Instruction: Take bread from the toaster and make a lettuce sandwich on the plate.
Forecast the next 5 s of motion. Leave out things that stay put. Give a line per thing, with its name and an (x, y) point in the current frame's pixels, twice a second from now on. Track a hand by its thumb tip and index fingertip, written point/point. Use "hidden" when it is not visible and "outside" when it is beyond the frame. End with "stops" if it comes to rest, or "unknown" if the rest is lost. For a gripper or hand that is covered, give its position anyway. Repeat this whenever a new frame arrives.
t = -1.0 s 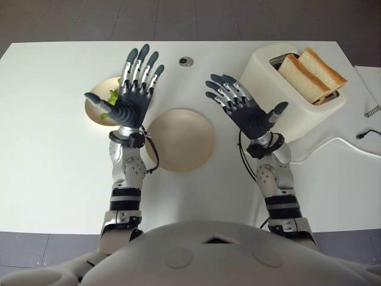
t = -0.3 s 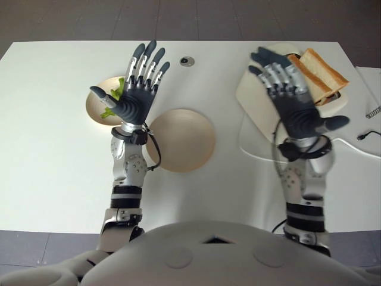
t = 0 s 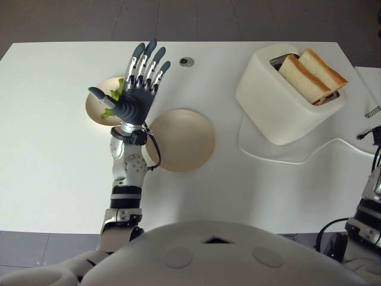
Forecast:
toast slice: (319, 74) (317, 71) (321, 68) (355, 30) (197, 129) (177, 157) stops
green lettuce leaf: (123, 98) (123, 98) (123, 98) (123, 98) (125, 97) (128, 102) (148, 110) (166, 128) (180, 149) (179, 151) (177, 154)
large beige plate: (180, 141) (180, 141) (180, 141) (180, 141) (180, 141) (176, 156) stops
left robot hand: (90, 89)/(142, 44) (93, 93)/(146, 48) (92, 94)/(145, 49) (130, 85)/(107, 56) (128, 117)/(114, 101) (118, 118)/(117, 104) (132, 116)/(139, 102) (147, 128)/(158, 116) (160, 146)/(171, 136) (160, 150)/(174, 131) (160, 155)/(176, 127)
right robot hand: outside (326, 78)/(329, 54) (327, 77)/(333, 64) outside (211, 120)/(213, 103) (188, 145)/(188, 132) (233, 126)/(216, 81) (254, 117)/(230, 58) (262, 114)/(239, 57) (279, 111)/(269, 62) (297, 107)/(298, 66)

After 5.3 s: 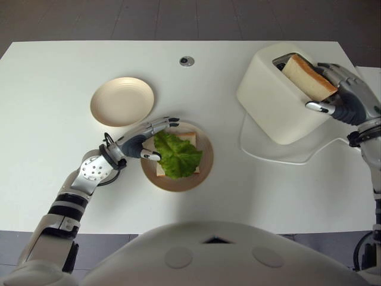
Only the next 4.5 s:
toast slice: (177, 154) (177, 154) (177, 154) (177, 154) (177, 153) (177, 149) (178, 141) (181, 124) (184, 108) (186, 98)
toast slice: (308, 80) (308, 57) (259, 86) (182, 149) (176, 145) (174, 143) (174, 135) (177, 118) (180, 100) (182, 90)
green lettuce leaf: (177, 155) (177, 155) (177, 155) (177, 155) (176, 155) (176, 153) (177, 144) (180, 126) (182, 108) (184, 98)
large beige plate: (177, 157) (177, 157) (177, 157) (177, 157) (177, 155) (178, 152) (179, 143) (182, 125) (185, 108) (186, 97)
left robot hand: (160, 157)/(178, 125) (144, 144)/(166, 105) (101, 133)/(145, 79) (82, 142)/(148, 82) (134, 163)/(183, 118) (149, 162)/(185, 124) (159, 158)/(187, 123) (162, 146)/(187, 112) (165, 135)/(186, 102) (167, 128)/(186, 95)
right robot hand: (307, 105)/(316, 69) (326, 69)/(343, 40) (282, 83)/(295, 63) (194, 135)/(195, 121) (194, 126)/(193, 114) (215, 111)/(203, 97) (225, 102)/(210, 86) (222, 101)/(212, 84) (218, 101)/(213, 82) (215, 101)/(214, 80)

